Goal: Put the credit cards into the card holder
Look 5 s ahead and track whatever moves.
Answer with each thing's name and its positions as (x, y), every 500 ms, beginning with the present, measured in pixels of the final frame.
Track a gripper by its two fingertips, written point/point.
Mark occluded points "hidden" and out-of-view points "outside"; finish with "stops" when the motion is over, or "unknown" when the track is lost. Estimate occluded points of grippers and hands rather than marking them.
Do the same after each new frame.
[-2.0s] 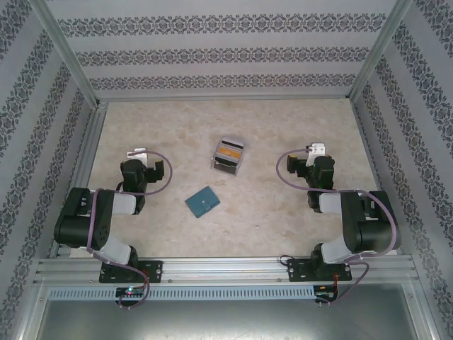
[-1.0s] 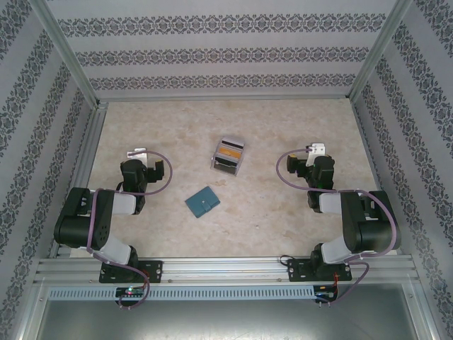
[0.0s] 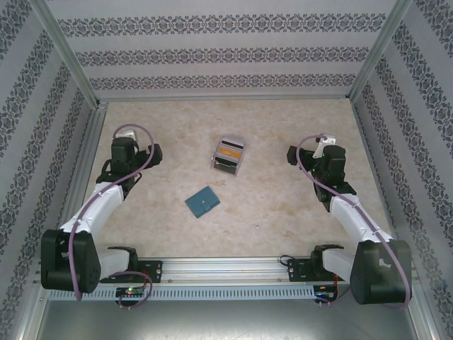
teal card holder wallet: (202, 202) (202, 202) (202, 202) (202, 202) (202, 202) (202, 202) (204, 203) (205, 202) (208, 198) (213, 197) (218, 197)
robot's left gripper: (131, 155)/(155, 149) (156, 179)/(176, 171) (159, 188)/(179, 178) (155, 190)/(176, 180) (155, 190)/(176, 180) (155, 188)/(176, 178) (155, 189)/(176, 179) (157, 190)/(178, 180) (164, 189)/(184, 178) (173, 184)/(190, 174) (181, 186)/(195, 177)
robot's right gripper: (293, 148)/(316, 152) (243, 175)/(263, 171) (204, 214)/(218, 204) (196, 208)/(206, 200) (198, 205)/(208, 198) (201, 203)/(210, 196) (203, 204)/(210, 198) (204, 203)/(208, 200) (209, 191)/(211, 190) (212, 184)/(214, 183) (214, 177)/(217, 176)

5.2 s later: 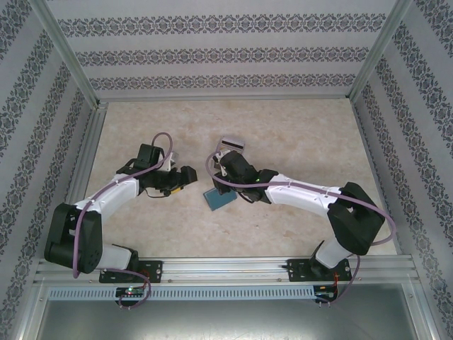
teal card holder wallet: (220, 197) (224, 197) (227, 198) (229, 197) (229, 196) (229, 196) (229, 196) (229, 195) (228, 194) (227, 194) (221, 192)
robot's left gripper: (184, 187)/(198, 180) (185, 190)/(199, 183) (200, 191)/(212, 186) (209, 189)/(222, 186) (218, 187)/(231, 185) (219, 188)/(232, 187) (219, 186)/(233, 186) (218, 186)/(230, 186) (216, 186)/(227, 186) (218, 190)/(219, 190) (209, 187)/(209, 187)
robot's right gripper: (216, 179)/(218, 178) (231, 191)/(234, 190) (242, 194)/(245, 193) (238, 185)/(241, 185) (238, 185)/(241, 185) (238, 185)/(241, 184) (237, 184)/(240, 183) (237, 184)/(240, 183) (238, 182)/(242, 181) (244, 182)/(248, 182) (245, 187)/(250, 187)

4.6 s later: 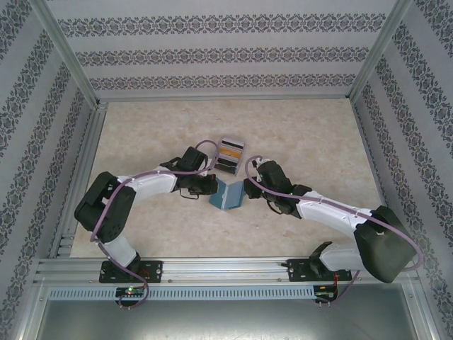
teal card holder wallet: (226, 194) (220, 192) stops
robot's left gripper: (216, 190)/(217, 190) (207, 187)/(207, 187) (204, 187)/(205, 187) (203, 189)/(204, 189) stops
robot's right gripper: (246, 182)/(250, 182) (243, 188)/(250, 188) (230, 182)/(238, 181) (220, 194)/(227, 194) (222, 192)/(229, 192) (221, 194)/(228, 194) (217, 191)/(224, 191) (217, 188)/(224, 188) (214, 188)/(221, 188) (210, 189)/(216, 189) (204, 187)/(210, 189)

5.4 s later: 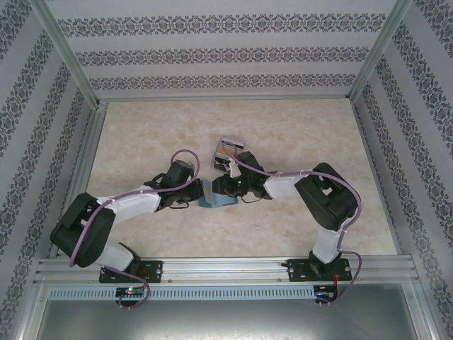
robot's left gripper: (201, 191)/(201, 191) (199, 189)/(199, 189) (196, 191)/(196, 191) (196, 193)/(196, 193) (186, 190)/(192, 189) (195, 181)/(199, 179) (199, 191)/(201, 190) (200, 188)/(203, 187) (203, 174)/(206, 172) (214, 170)/(218, 168) (218, 174)/(222, 172)
robot's right gripper: (211, 189)/(216, 191) (215, 189)/(220, 190) (217, 192)/(220, 193) (214, 193)/(217, 193) (218, 193)/(222, 193) (218, 193)/(222, 193) (218, 192)/(222, 192) (217, 187)/(221, 187) (221, 177)/(225, 177) (245, 143)/(253, 145) (237, 139)/(249, 139)

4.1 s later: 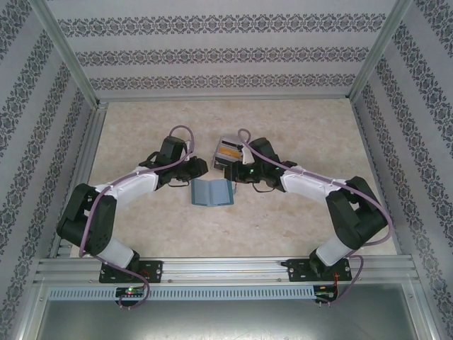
robot's left gripper: (203, 170)/(207, 169) (214, 171)/(219, 169) (218, 176)/(222, 173) (221, 172)/(225, 170) stops
robot's right gripper: (224, 174)/(228, 175) (245, 138)/(255, 140) (235, 137)/(246, 137) (228, 140)/(240, 139) (228, 143)/(240, 142) (227, 143)/(238, 141) (226, 143)/(237, 141) (227, 143)/(237, 141) (227, 142)/(237, 141) (231, 142)/(243, 139) (229, 145)/(241, 143)

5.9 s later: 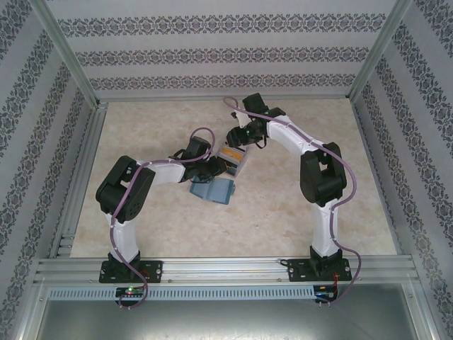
white card with black stripe: (236, 145) (236, 144) (236, 143) (236, 140) (236, 137) (235, 130) (233, 123) (231, 121) (230, 120) (228, 123) (226, 125)
robot's left gripper: (222, 172)/(226, 170) (222, 172)/(226, 170) (222, 172)/(226, 170) (222, 172)/(226, 170) (222, 172)/(226, 170) (222, 172)/(226, 169) (223, 156)/(228, 152) (229, 144)/(234, 140) (227, 139)/(232, 134) (225, 131)/(228, 127) (225, 131)/(225, 131)
robot's right gripper: (230, 143)/(241, 141) (235, 142)/(241, 141) (240, 140)/(241, 140) (241, 138)/(241, 138) (241, 133)/(241, 133) (241, 122)/(242, 122) (240, 124)/(241, 124) (243, 124)/(243, 124) (240, 121)/(240, 121) (237, 127)/(237, 127) (240, 130)/(242, 133)

